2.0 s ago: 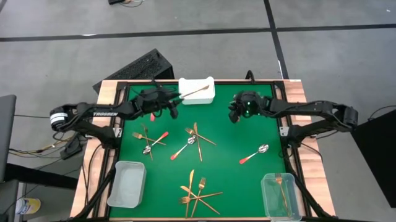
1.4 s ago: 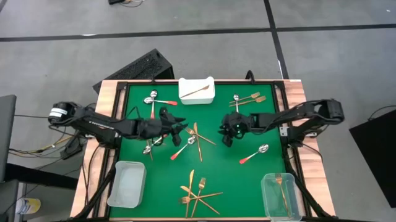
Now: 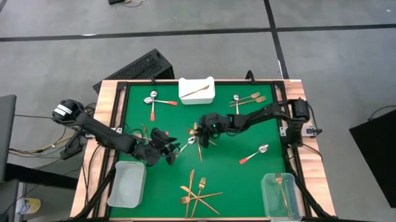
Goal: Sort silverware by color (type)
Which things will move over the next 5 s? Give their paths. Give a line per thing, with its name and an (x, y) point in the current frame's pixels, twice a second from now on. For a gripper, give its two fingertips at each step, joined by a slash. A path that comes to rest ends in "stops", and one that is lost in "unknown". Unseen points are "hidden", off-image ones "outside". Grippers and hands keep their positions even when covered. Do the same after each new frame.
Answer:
silver spoon with red handle: (184, 147) (184, 148) (185, 148) (184, 148) (183, 147) (182, 146) (182, 146) (182, 146) hidden hidden (135, 170)
robot's left gripper: (178, 140)/(180, 144) (178, 143)/(181, 147) (178, 143)/(180, 146) (178, 139)/(181, 143) (184, 143)/(186, 148) (185, 144)/(185, 145) (184, 144)/(185, 145) (184, 143)/(185, 145) (174, 140)/(174, 140) (151, 157)/(151, 157) (141, 167)/(141, 167)
robot's right gripper: (194, 135)/(195, 131) (193, 138)/(195, 133) (193, 140)/(195, 137) (193, 137)/(193, 137) (191, 137)/(191, 136) (191, 138)/(191, 138) (190, 140)/(190, 139) (188, 139)/(188, 139) (192, 130)/(193, 126) (205, 130)/(206, 125) (206, 130)/(208, 125)

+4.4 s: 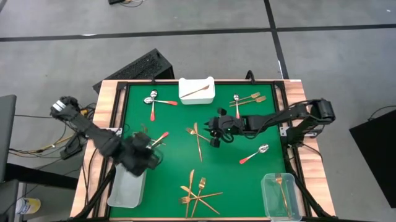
robot's left gripper: (154, 152)/(154, 152) (141, 167)/(141, 167) (139, 166)/(141, 168) (145, 155)/(150, 158) (164, 149)/(168, 152) (171, 137)/(174, 140) (177, 112)/(179, 116) (181, 84)/(183, 88) (192, 54)/(195, 58) (187, 58)/(189, 62) (186, 61)/(188, 66)
robot's right gripper: (203, 129)/(205, 125) (206, 131)/(208, 126) (206, 130)/(208, 124) (206, 130)/(208, 124) (208, 130)/(210, 124) (218, 137)/(220, 131) (231, 118)/(235, 113) (237, 103)/(242, 99) (234, 90)/(238, 88) (235, 100)/(240, 100) (254, 119)/(259, 118)

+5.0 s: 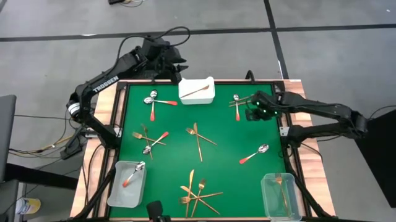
robot's left gripper: (186, 61)/(188, 66) (188, 69)/(190, 73) (190, 92)/(192, 94) (176, 88)/(178, 90) (168, 94)/(169, 96) (162, 88)/(163, 90) (172, 105)/(173, 106) (171, 109)/(172, 110) (161, 102)/(162, 104) (162, 100)/(164, 102) (163, 98)/(165, 100)
robot's right gripper: (253, 118)/(258, 117) (247, 120)/(250, 117) (244, 114)/(246, 111) (245, 107)/(249, 106) (246, 122)/(251, 121) (235, 125)/(239, 124) (210, 130)/(213, 127) (201, 136)/(202, 131) (199, 138)/(200, 135) (201, 129)/(203, 125) (200, 133)/(202, 128)

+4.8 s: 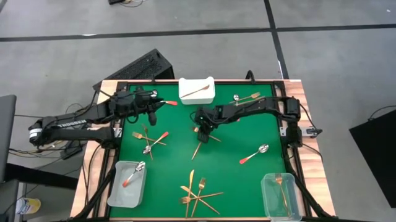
copper fork: (204, 133) (204, 134) (204, 136) (205, 136) (205, 136) (212, 133) (211, 143) (210, 145) (210, 147) (210, 141) (212, 133)
robot's right gripper: (198, 134)/(200, 129) (200, 135)/(201, 131) (198, 129)/(200, 125) (203, 137)/(204, 132) (208, 138)/(209, 134) (213, 134)/(213, 134) (240, 137)/(240, 137) (222, 145)/(225, 141) (204, 147)/(206, 143) (198, 144)/(200, 141) (197, 135)/(199, 131)

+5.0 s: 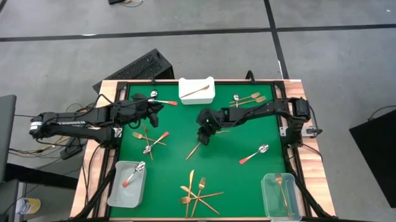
copper fork: (212, 133) (212, 133) (216, 136) (243, 135) hidden hidden (275, 195) stops
copper knife: (199, 144) (200, 144) (200, 146) (202, 149) (202, 151) stops
robot's left gripper: (162, 103)/(164, 105) (160, 97)/(162, 99) (158, 95)/(160, 97) (157, 93)/(159, 94) (157, 93)/(159, 94) (158, 102)/(160, 104) (160, 100)/(162, 101) (164, 96)/(166, 97) (163, 93)/(165, 95) (160, 88)/(162, 90) (161, 86)/(163, 88)
robot's right gripper: (197, 135)/(199, 131) (200, 140)/(200, 133) (203, 132)/(203, 132) (232, 127)/(232, 127) (265, 156)/(265, 156) (267, 177)/(268, 176) (267, 176)/(274, 170) (267, 153)/(274, 149) (259, 131)/(268, 128) (241, 134)/(248, 132) (242, 132)/(249, 130)

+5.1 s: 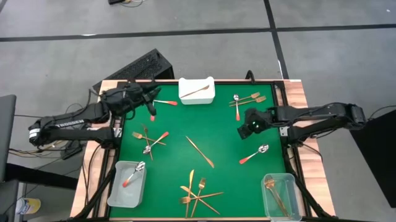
robot's left gripper: (159, 84)/(161, 87) (147, 94)/(147, 95) (148, 102)/(148, 102) (151, 108)/(151, 108) (150, 111)/(150, 112) (151, 119)/(152, 119) (148, 111)/(148, 111) (150, 111)/(150, 112) (154, 116)/(154, 117) (153, 112)/(153, 112) (153, 112)/(153, 112)
robot's right gripper: (239, 132)/(246, 129) (226, 120)/(227, 117) (225, 119)/(226, 118) (225, 119)/(225, 117) (224, 124)/(224, 122) (224, 123)/(224, 121) (224, 123)/(224, 121) (224, 122)/(224, 120) (224, 120)/(224, 118) stops

